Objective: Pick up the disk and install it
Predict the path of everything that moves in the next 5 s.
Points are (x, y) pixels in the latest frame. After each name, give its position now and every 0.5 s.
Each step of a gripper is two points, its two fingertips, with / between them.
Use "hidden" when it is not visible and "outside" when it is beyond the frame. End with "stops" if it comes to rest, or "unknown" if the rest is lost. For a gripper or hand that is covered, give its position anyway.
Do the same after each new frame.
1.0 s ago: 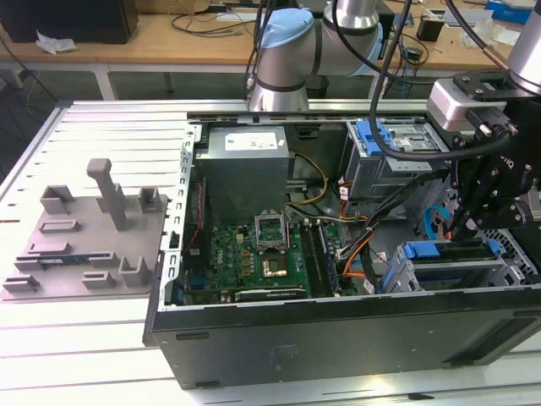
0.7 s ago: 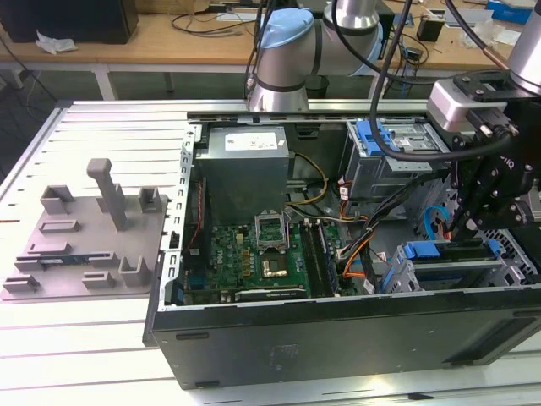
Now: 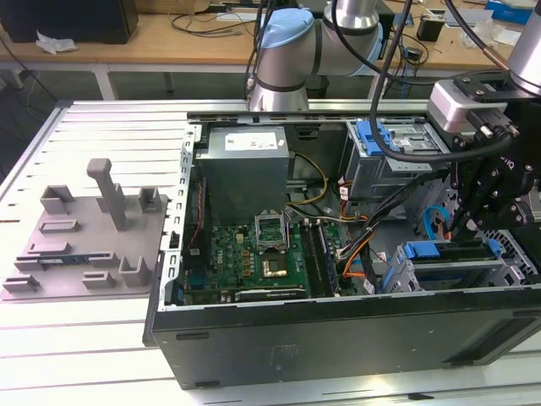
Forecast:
gripper: (458, 229)/(460, 233) (458, 229)/(461, 233) (458, 230)/(460, 234) (457, 231)/(460, 235) (456, 232)/(459, 237) (456, 233)/(458, 237) (455, 235)/(457, 239) (454, 236)/(457, 240) (454, 236)/(456, 240) (452, 231)/(460, 244) (454, 223)/(462, 236)

